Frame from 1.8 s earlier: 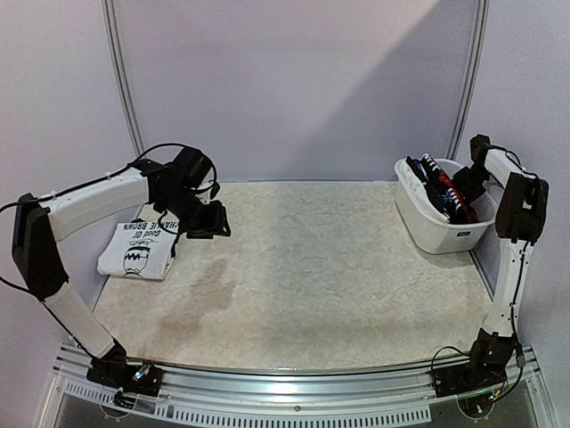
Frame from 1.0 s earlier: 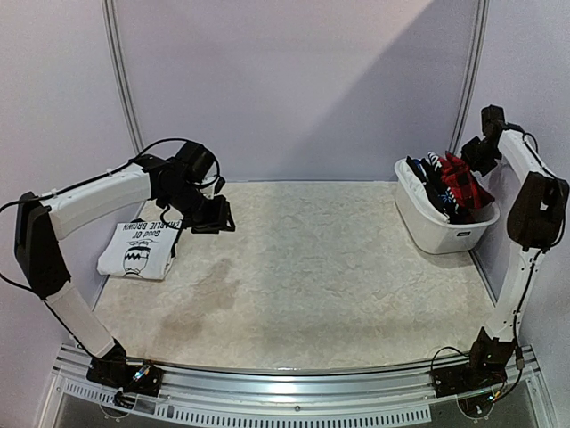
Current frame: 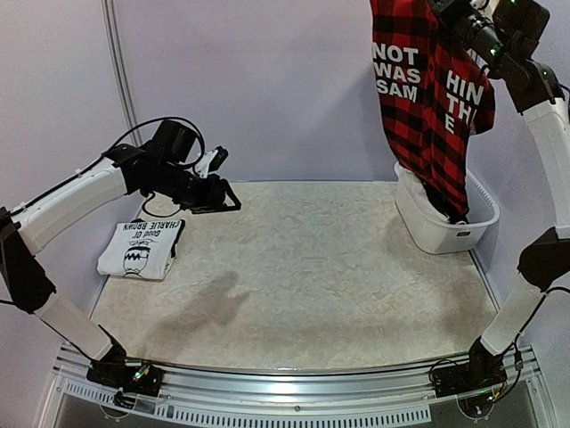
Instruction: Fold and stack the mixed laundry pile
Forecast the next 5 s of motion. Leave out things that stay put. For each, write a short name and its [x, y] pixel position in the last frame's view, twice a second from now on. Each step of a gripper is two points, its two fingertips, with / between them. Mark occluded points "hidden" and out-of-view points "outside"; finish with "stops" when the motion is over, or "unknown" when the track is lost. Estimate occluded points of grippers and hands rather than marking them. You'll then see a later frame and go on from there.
red and black plaid shirt: [431, 94] [295, 129] [350, 176] [344, 188] [343, 225] [350, 244] [356, 254] [356, 255] [356, 255] [351, 245] [349, 244]
robot's left gripper: [227, 209]/[240, 207] [185, 183]/[207, 183] [199, 194]/[219, 197] [218, 206]/[234, 212] [236, 233]/[249, 243] [253, 260]/[267, 271] [315, 286]/[328, 302] [356, 299]/[367, 318] [363, 305]/[364, 305] [341, 257]/[341, 257] [333, 260]/[333, 260]
robot's right gripper: outside [327, 3]/[329, 3] [369, 18]/[370, 18] [333, 28]/[335, 28] [356, 84]/[357, 84] [375, 184]/[376, 184] [395, 195]/[395, 196] [399, 195]/[405, 196] [396, 187]/[420, 192] [399, 218]/[420, 222] [348, 238]/[364, 230]

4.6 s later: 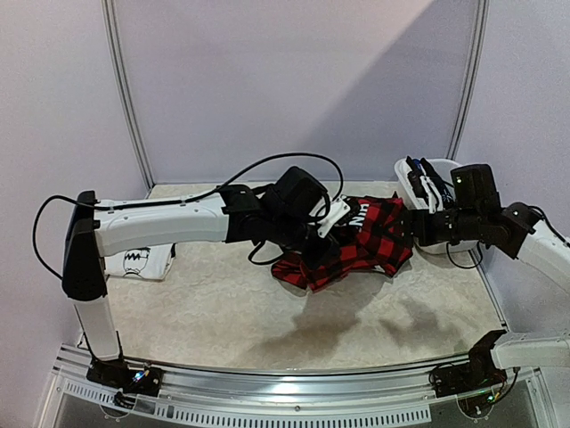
red and black plaid shirt: [350, 243] [349, 244] [349, 244] [352, 236] [357, 192] [355, 188] [356, 186] [355, 186] [356, 187] [356, 184] [335, 179]
robot's left gripper: [339, 255]/[339, 255] [331, 257]/[331, 257] [326, 247]/[326, 247] [303, 233]/[315, 244] [267, 234]/[286, 250] [273, 243]/[290, 254] [285, 264]/[299, 274] [294, 272]/[300, 277] [293, 262]/[293, 262] [241, 191]/[241, 191] [175, 122]/[175, 122]
robot's right gripper: [383, 229]/[402, 227] [344, 242]/[359, 233] [335, 249]/[341, 245] [345, 208]/[345, 208] [379, 93]/[379, 93] [377, 64]/[378, 64] [376, 60]/[376, 60] [373, 63]/[374, 63] [376, 65]/[376, 65] [431, 36]/[431, 36] outside

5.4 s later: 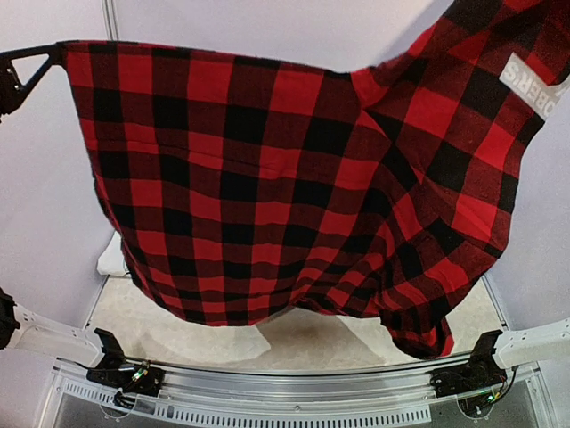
red and black plaid shirt: [312, 174] [307, 214] [237, 108] [246, 171] [288, 255] [276, 301] [276, 302] [276, 302] [279, 302] [293, 299] [292, 290]
robot's left gripper: [70, 48]/[70, 48] [144, 25]/[144, 25] outside outside [191, 117]/[191, 117] [178, 214]/[206, 207] [177, 215]/[207, 208] [182, 262]/[211, 262] [192, 276]/[219, 276] [220, 270]/[247, 268] [204, 272]/[232, 271]
robot's right gripper: outside outside outside outside [407, 15]/[408, 15] [341, 144]/[370, 136] [343, 168]/[375, 168] [332, 247]/[357, 251] [329, 270]/[354, 272] [355, 260]/[378, 264] [357, 233]/[378, 238]

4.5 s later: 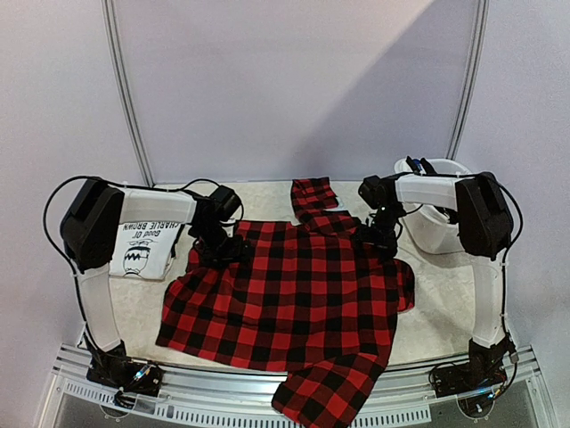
red and black plaid shirt: [294, 299] [292, 289] [292, 289] [292, 289] [294, 284] [300, 269] [301, 262] stops
robot's left gripper: [224, 269]/[251, 266] [199, 273]/[227, 272] [204, 252]/[232, 255] [205, 275]/[232, 280] [218, 271]/[242, 276] [226, 253]/[249, 258] [227, 243]/[251, 247] [216, 226]/[243, 230] [206, 244]/[233, 251] [199, 268]/[224, 274] [193, 285]/[215, 291]
robot's right gripper: [357, 257]/[380, 261] [357, 231]/[378, 236] [354, 222]/[376, 227] [342, 264]/[367, 267] [345, 272]/[369, 275] [349, 247]/[371, 253] [349, 236]/[370, 241] [361, 224]/[386, 230] [363, 309]/[391, 311] [353, 360]/[381, 358] [358, 361]/[371, 360]

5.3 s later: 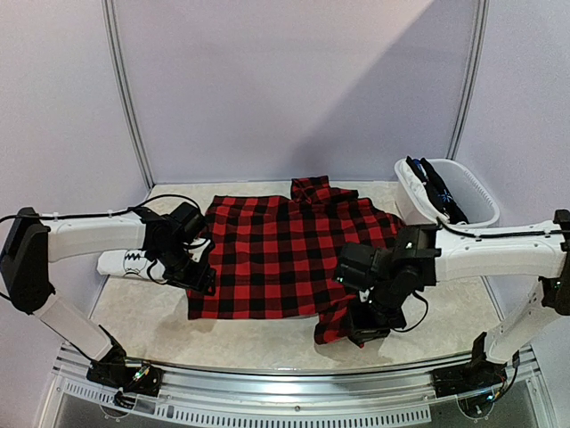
robot's right gripper: [359, 340]/[360, 340] [368, 273]/[368, 273] [349, 237]/[367, 242] [345, 266]/[372, 268] [339, 291]/[363, 289] [354, 293]/[356, 293] [356, 285]/[362, 284] [338, 282]/[354, 282] [349, 288]/[359, 287] [357, 295]/[358, 295] [362, 286]/[363, 286]

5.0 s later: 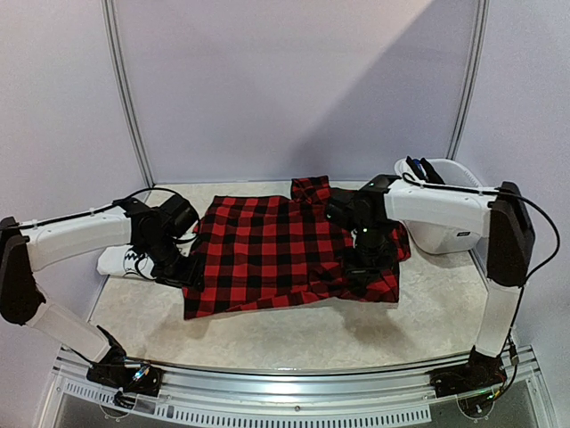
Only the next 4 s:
red and black plaid shirt: [295, 250] [295, 251] [298, 258] [304, 266] [305, 266] [305, 266] [305, 266] [305, 264] [302, 256]
robot's left gripper: [183, 287]/[204, 290] [168, 293]/[190, 297] [163, 309]/[186, 311] [179, 318]/[199, 319] [187, 321]/[203, 320] [180, 311]/[196, 310] [187, 317]/[192, 317] [191, 308]/[191, 308] [192, 286]/[192, 286]
robot's right gripper: [363, 284]/[364, 284] [378, 266]/[379, 266] [395, 283]/[396, 283] [409, 333]/[409, 334] [412, 335]/[413, 336] [412, 336]/[412, 336] [412, 336]/[412, 336] [413, 322]/[413, 323] [398, 281]/[398, 281]

